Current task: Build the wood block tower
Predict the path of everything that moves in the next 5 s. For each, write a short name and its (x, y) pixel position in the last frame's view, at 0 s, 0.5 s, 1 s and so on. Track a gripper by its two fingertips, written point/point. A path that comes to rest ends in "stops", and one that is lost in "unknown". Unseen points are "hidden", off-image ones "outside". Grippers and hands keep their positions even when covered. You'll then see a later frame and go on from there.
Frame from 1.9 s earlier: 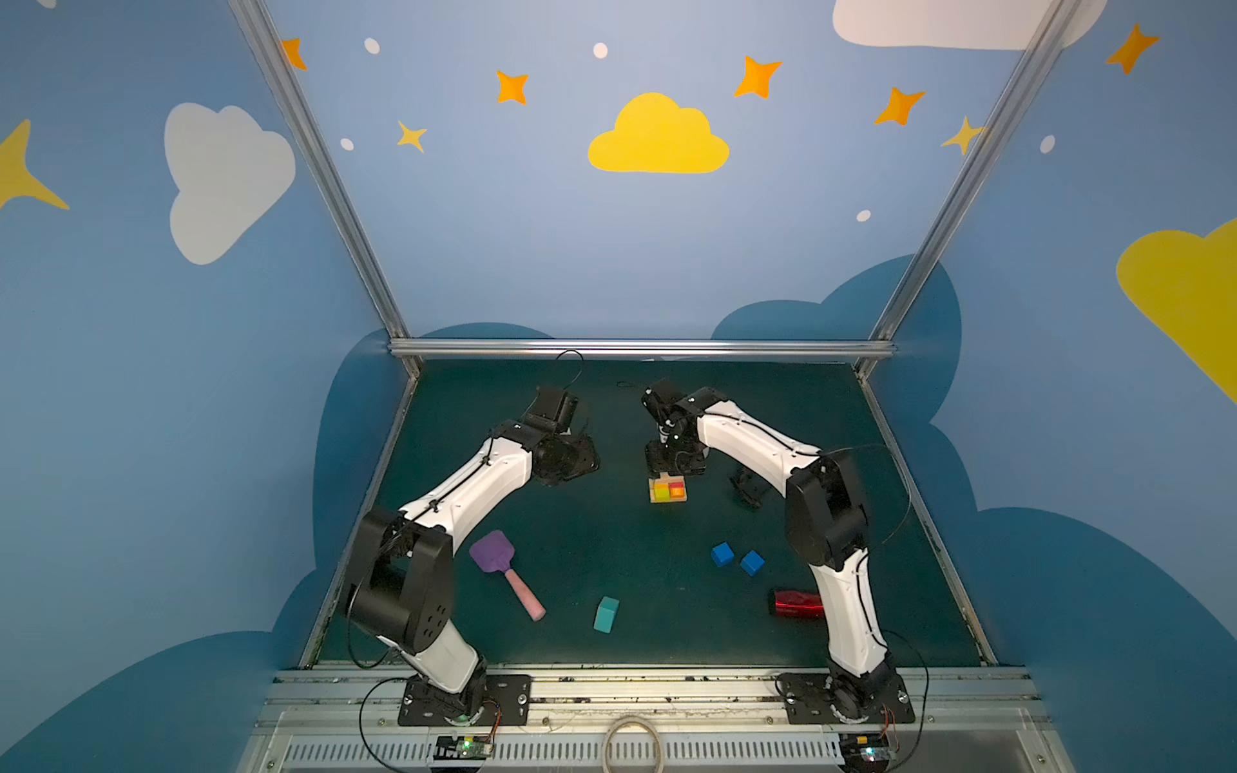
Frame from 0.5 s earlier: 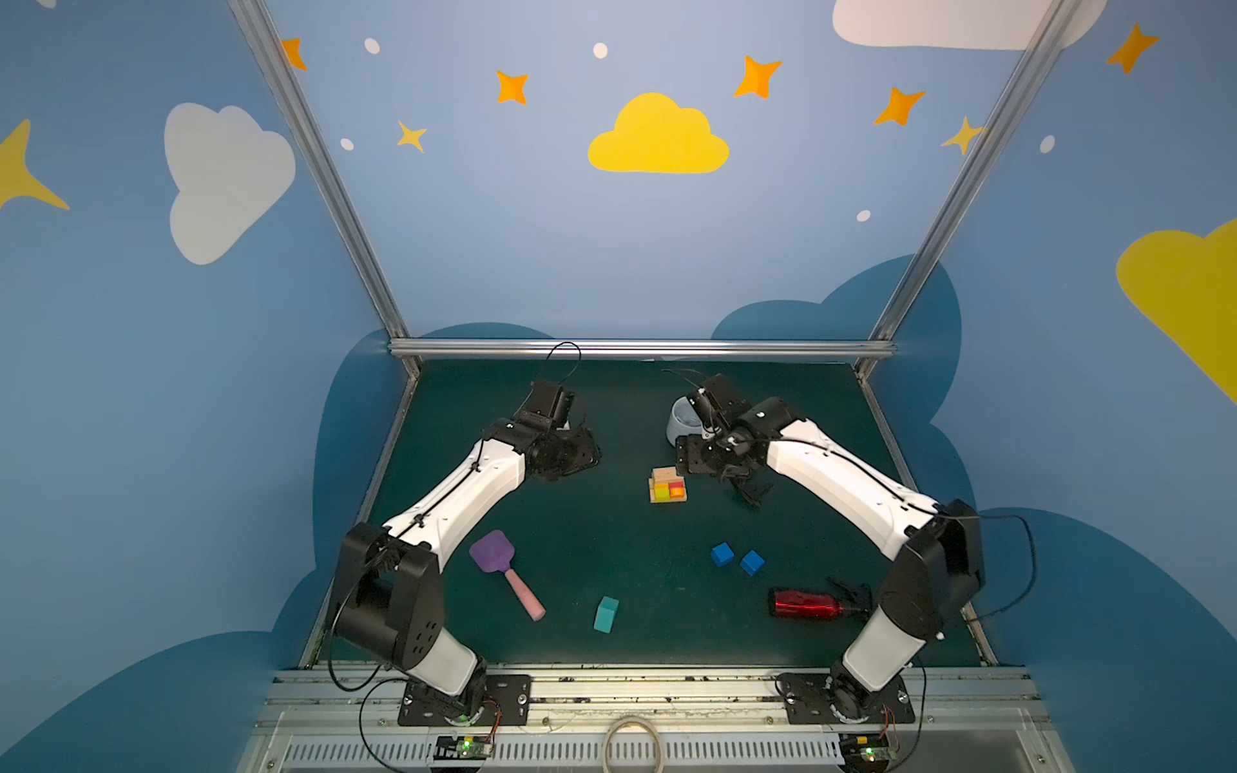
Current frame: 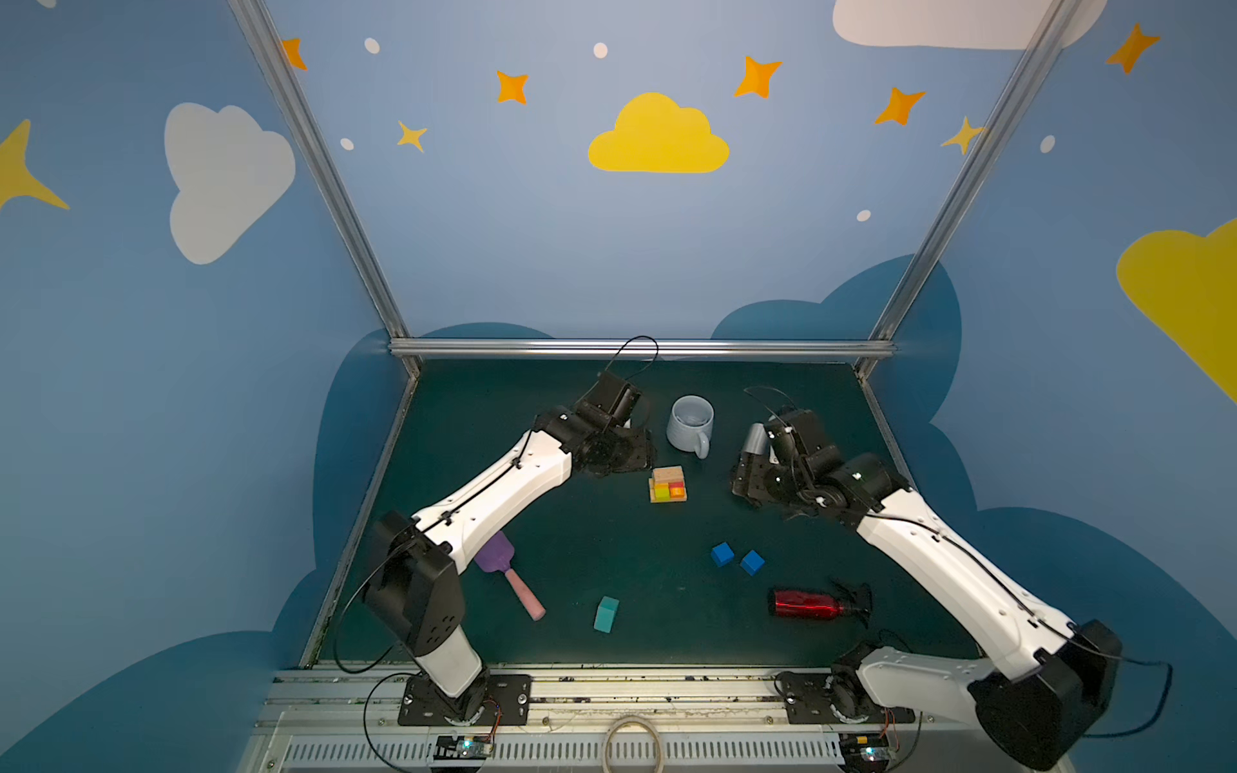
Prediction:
blue cube: (723, 555) (723, 555) (723, 555) (723, 555) (721, 556) (715, 557) (712, 557) (710, 557) (709, 557) (707, 550) (702, 530)
left gripper: (651, 466)/(649, 456) (690, 508)/(707, 502) (702, 530)/(727, 530) (710, 547)/(737, 553) (710, 552)/(736, 560) (707, 551)/(730, 558) (704, 551)/(724, 558) (702, 551)/(721, 558) (702, 551)/(719, 558) (699, 544)/(717, 552) (694, 524)/(711, 531)
right gripper: (735, 495)/(742, 460) (779, 516)/(791, 483) (790, 526)/(803, 493) (796, 533)/(809, 500) stops

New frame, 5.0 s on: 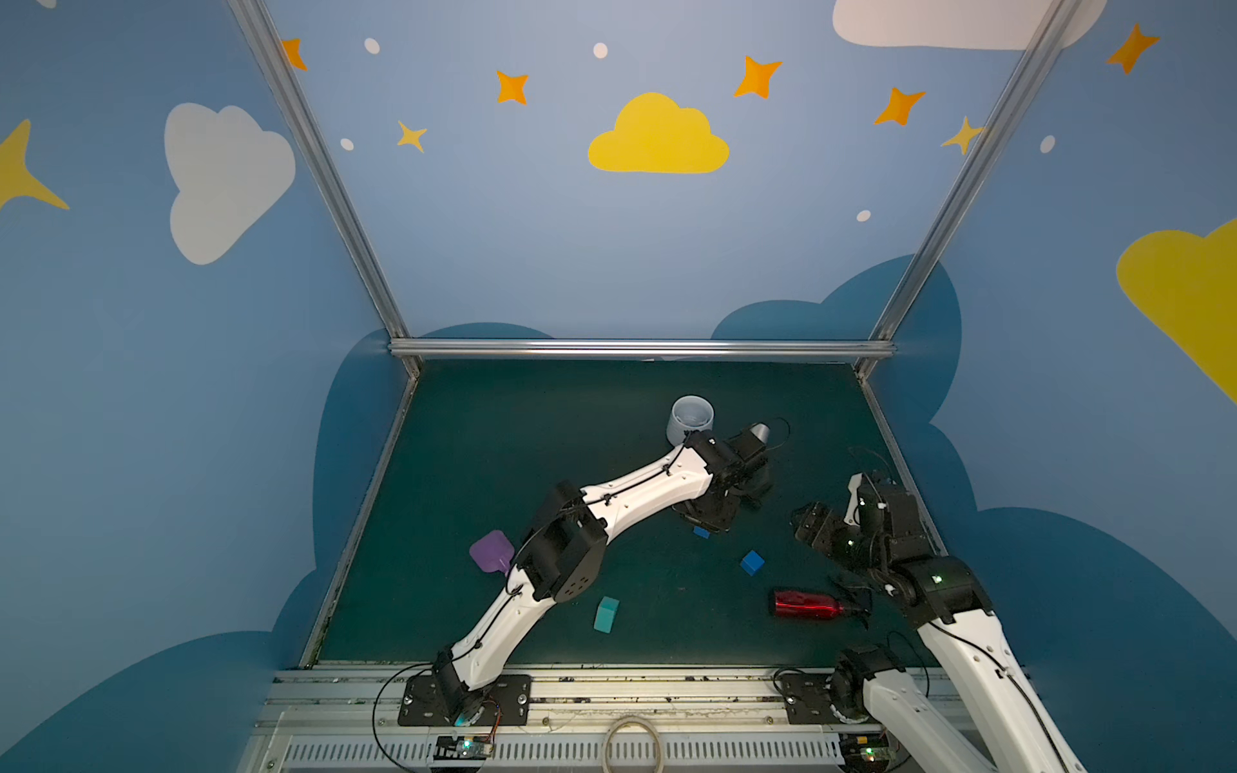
blue cube: (702, 530) (679, 497) (663, 470) stops
left gripper: (694, 524)/(711, 531) (670, 492)/(688, 496) (653, 467)/(672, 468) stops

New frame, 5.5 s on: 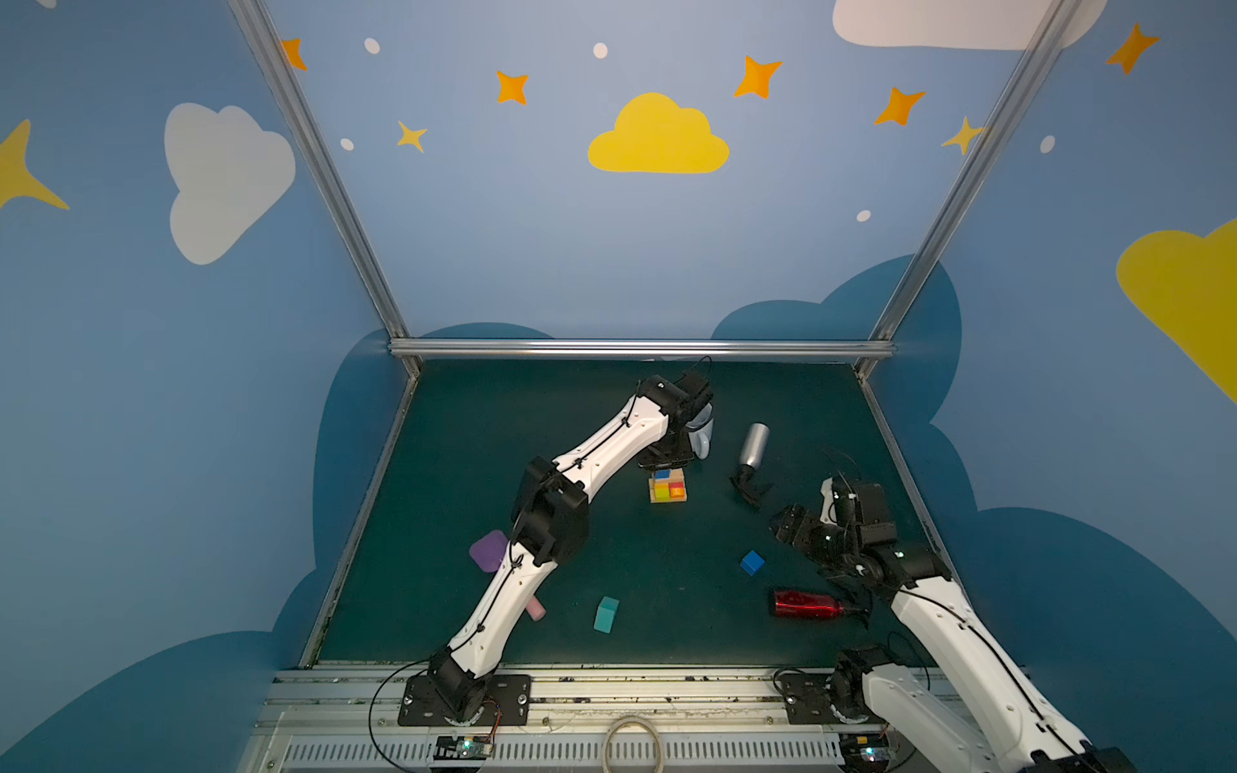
left gripper: (649, 466)/(673, 466) (648, 458)/(678, 458) (649, 443)/(680, 443) (642, 443)/(663, 433) (634, 464)/(632, 427) (624, 468)/(624, 430) stops
right gripper: (773, 535)/(791, 506) (769, 535)/(787, 507) (765, 535)/(783, 508) (750, 541)/(763, 512) (738, 547)/(756, 526) (734, 555)/(758, 538) (729, 562)/(760, 551) (732, 566)/(761, 556) (735, 569)/(759, 560) stops

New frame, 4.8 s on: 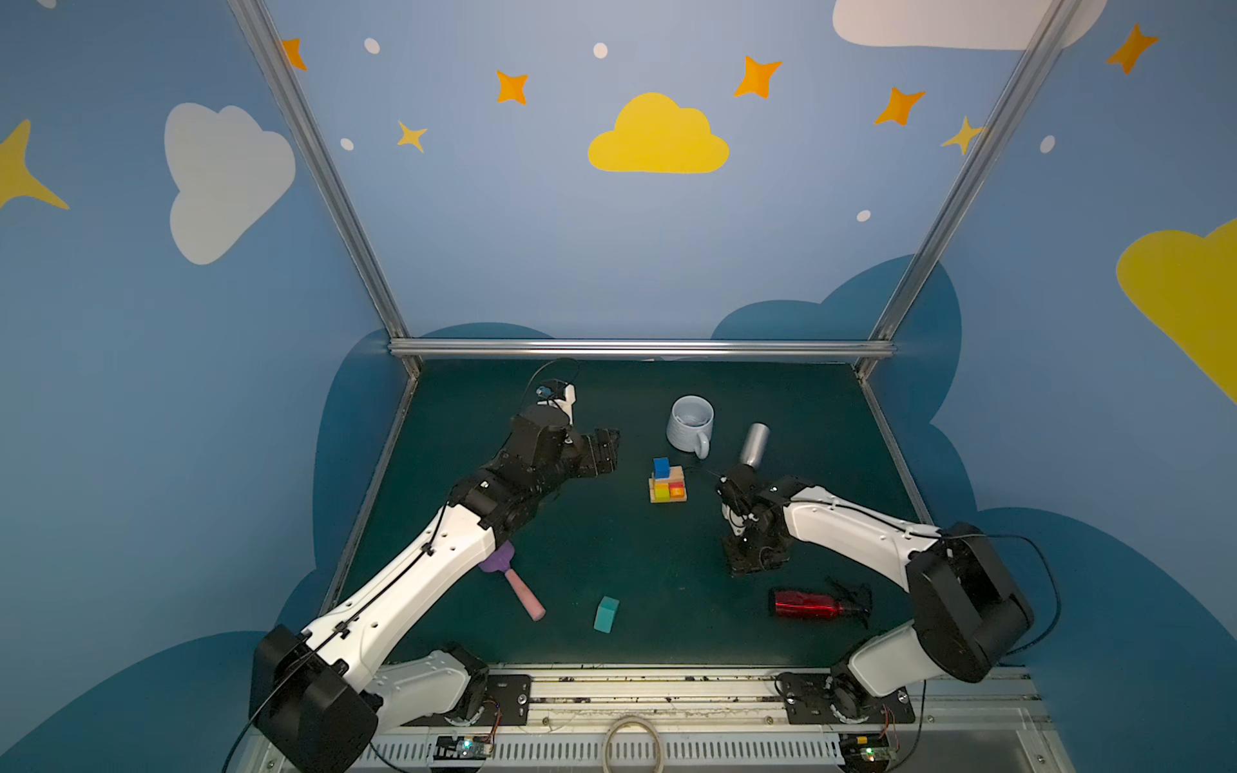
blue cube: (742, 566) (741, 565) (741, 565) (740, 564) hidden hidden hidden (682, 465) stops
right gripper: (733, 570)/(752, 562) (732, 569)/(751, 562) (731, 569)/(750, 561) (726, 557)/(745, 549) (715, 528)/(735, 522) (688, 489)/(707, 485) (678, 476)/(698, 472) (672, 468)/(691, 465) stops

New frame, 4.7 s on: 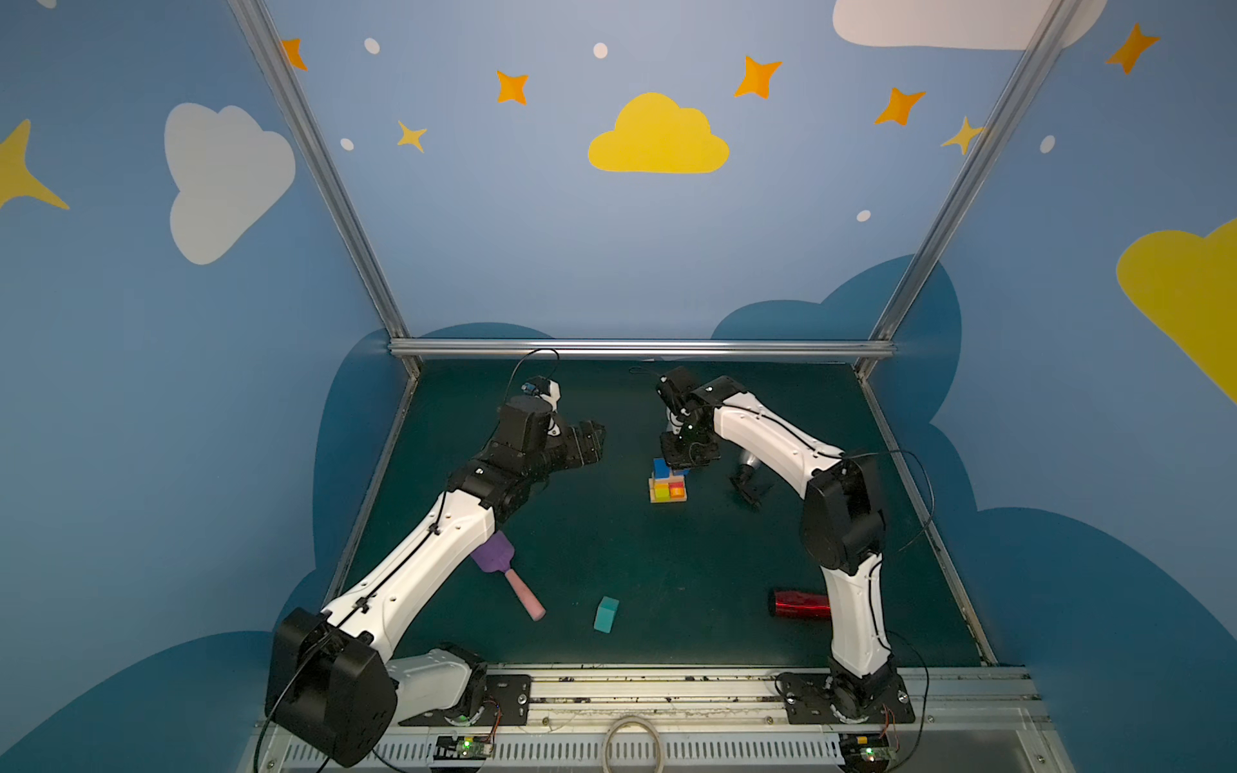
left gripper: (601, 460)/(603, 425) (601, 460)/(603, 425) (601, 460)/(603, 425) (601, 460)/(603, 425) (601, 460)/(603, 425) (602, 460)/(604, 425) (603, 460)/(605, 425) (610, 458)/(612, 429) (627, 457)/(628, 440) (645, 460)/(645, 452) (644, 459)/(644, 452)
right gripper: (669, 468)/(688, 466) (669, 468)/(688, 466) (669, 468)/(688, 466) (669, 468)/(688, 466) (669, 468)/(688, 466) (669, 468)/(689, 466) (670, 464)/(693, 462) (682, 463)/(695, 451) stops

